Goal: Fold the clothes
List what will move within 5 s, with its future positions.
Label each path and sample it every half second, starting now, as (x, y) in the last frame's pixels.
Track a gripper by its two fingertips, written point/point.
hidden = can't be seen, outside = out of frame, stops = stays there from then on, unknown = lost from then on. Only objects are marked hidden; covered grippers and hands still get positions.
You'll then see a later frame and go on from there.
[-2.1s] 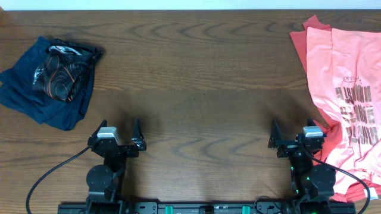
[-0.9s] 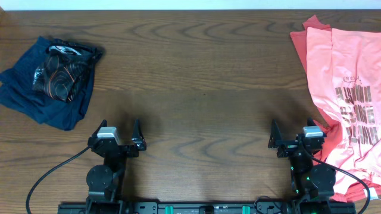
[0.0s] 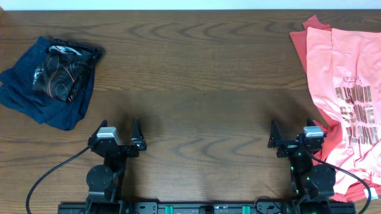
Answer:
pink t-shirt with gold print: (350, 104) (350, 104) (350, 104) (350, 104) (350, 104) (350, 104) (351, 103) (340, 94) (287, 98) (268, 101) (267, 101)
red soccer t-shirt: (344, 113) (344, 113) (344, 113) (344, 113) (344, 113) (344, 113) (344, 113) (342, 115) (329, 117) (324, 118) (324, 118)
robot's left gripper: (107, 121)/(137, 120) (115, 124)/(143, 123) (117, 121)/(146, 117) (118, 122)/(147, 118) (118, 122)/(147, 118) (118, 122)/(147, 118) (118, 122)/(147, 118) (118, 121)/(147, 117) (118, 120)/(147, 115) (118, 117)/(147, 113) (131, 101)/(158, 99)
robot's right gripper: (273, 120)/(305, 118) (279, 117)/(311, 119) (284, 105)/(316, 106) (308, 105)/(332, 106) (324, 106)/(330, 107) (316, 106)/(334, 108) (327, 109)/(327, 109) (319, 53)/(319, 53) (203, 97)/(203, 97) (233, 85)/(262, 76) (310, 99)/(342, 112)

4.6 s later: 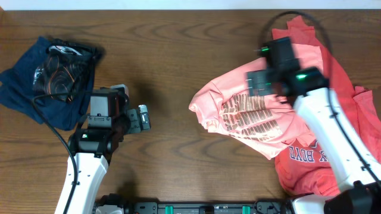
pink t-shirt with gold print: (267, 101) (267, 101) (267, 101) (266, 100) (229, 80) (214, 73) (212, 75) (200, 84) (177, 88) (173, 89) (173, 89)
red soccer t-shirt: (324, 118) (324, 118) (324, 118) (324, 118) (318, 119) (316, 119) (316, 119) (316, 119) (316, 119) (316, 119) (332, 126)
robot's left gripper: (119, 117)/(147, 112) (139, 98)/(166, 98) (196, 113)/(213, 118) (188, 96)/(189, 96) (140, 69)/(164, 62) (171, 110)/(194, 107) (184, 110)/(187, 110) (135, 113)/(135, 113) (73, 109)/(84, 97) (112, 106)/(130, 93) (132, 120)/(154, 111)
robot's right gripper: (252, 82)/(283, 79) (315, 103)/(347, 118) (320, 108)/(351, 125) (319, 108)/(350, 125) (318, 108)/(349, 124) (317, 109)/(349, 123) (317, 108)/(349, 123) (314, 108)/(340, 120) (298, 109)/(298, 109) (273, 109)/(273, 109) (323, 103)/(325, 104)

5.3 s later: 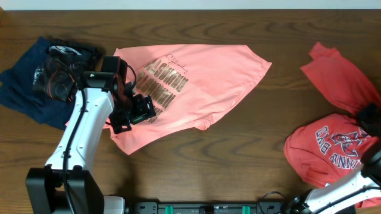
pink t-shirt with gold print: (173, 89) (173, 89) (173, 89) (174, 90) (212, 94) (235, 96) (234, 96) (233, 96) (235, 96) (242, 96) (245, 97)
robot's left gripper: (132, 127)/(155, 117) (129, 131)/(154, 120) (129, 133)/(155, 122) (129, 132)/(155, 122) (130, 133)/(155, 122) (151, 141)/(175, 133) (168, 135)/(180, 131) (165, 139)/(166, 138) (138, 95)/(139, 95) (123, 86)/(125, 85) (161, 122)/(178, 120)
robot's right gripper: (360, 121)/(367, 128) (297, 86)/(309, 92) (252, 71)/(269, 72) (261, 70)/(261, 70) (323, 94)/(323, 94) (319, 101)/(319, 101) (314, 100)/(314, 100) (314, 101)/(314, 101) (325, 90)/(325, 90) (347, 78)/(347, 78) (341, 82)/(341, 82)

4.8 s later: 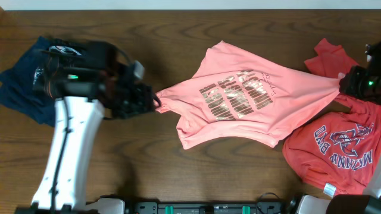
pink t-shirt with gold print: (245, 97) (245, 97) (242, 97) (228, 91) (202, 83) (225, 43) (231, 40) (225, 69) (225, 85) (225, 87) (224, 92)
robot's left gripper: (145, 109)/(162, 105) (171, 139)/(188, 138) (183, 148)/(184, 148) (128, 65)/(129, 65) (106, 43)/(107, 43) outside outside (134, 90)/(134, 90) (128, 106)/(128, 106) (132, 121)/(138, 117) (137, 123)/(144, 120)
robot's right gripper: (342, 82)/(342, 82) (341, 82)/(341, 82) (342, 82)/(342, 82) (337, 82)/(337, 82) (360, 60)/(360, 60) outside (343, 18)/(343, 18) (319, 103)/(319, 103) (317, 120)/(317, 120) stops

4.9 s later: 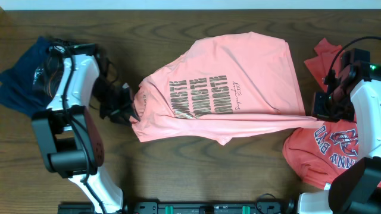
pink t-shirt with gold print: (224, 92) (224, 92) (224, 92) (223, 91) (222, 92) (221, 83) (220, 83) (221, 84) (221, 84) (224, 99) (222, 109)
robot's left gripper: (133, 125)/(140, 121) (182, 124)/(191, 124) (209, 139)/(225, 139) (217, 137)/(227, 138) (212, 144)/(212, 144) (204, 110)/(205, 110) (196, 93)/(203, 92) (159, 111)/(175, 108) (143, 119)/(160, 113) (140, 140)/(154, 137) (128, 125)/(148, 120)
robot's right gripper: (319, 118)/(319, 118) (318, 114)/(318, 114) (317, 112)/(317, 112) (317, 112)/(317, 112) (316, 111)/(316, 111) (308, 87)/(308, 87) (298, 69)/(300, 69) (290, 83)/(302, 85) (286, 106)/(299, 108) (294, 131)/(294, 131) (291, 134)/(294, 135)

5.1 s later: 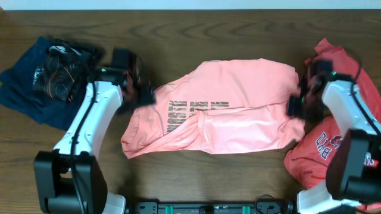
pink t-shirt with gold print: (221, 110) (221, 110) (221, 110) (221, 110) (221, 110) (221, 109) (220, 112) (216, 118) (213, 123) stops
robot's left gripper: (131, 104)/(154, 98) (157, 63)/(179, 61) (182, 57)/(202, 60) (202, 67)/(210, 69) (202, 71)/(202, 71) (204, 79)/(204, 79) (203, 80)/(204, 80) (198, 90)/(198, 90) (194, 114)/(195, 114) (188, 127)/(201, 127) (201, 108)/(213, 108)
robot's right gripper: (285, 113)/(298, 116) (277, 84)/(294, 88) (276, 87)/(293, 91) (278, 88)/(291, 91) (282, 81)/(300, 83) (272, 61)/(291, 63) (280, 63)/(280, 63) (293, 70)/(293, 70) (306, 104)/(306, 104) (303, 107)/(318, 108) (297, 109)/(313, 111)

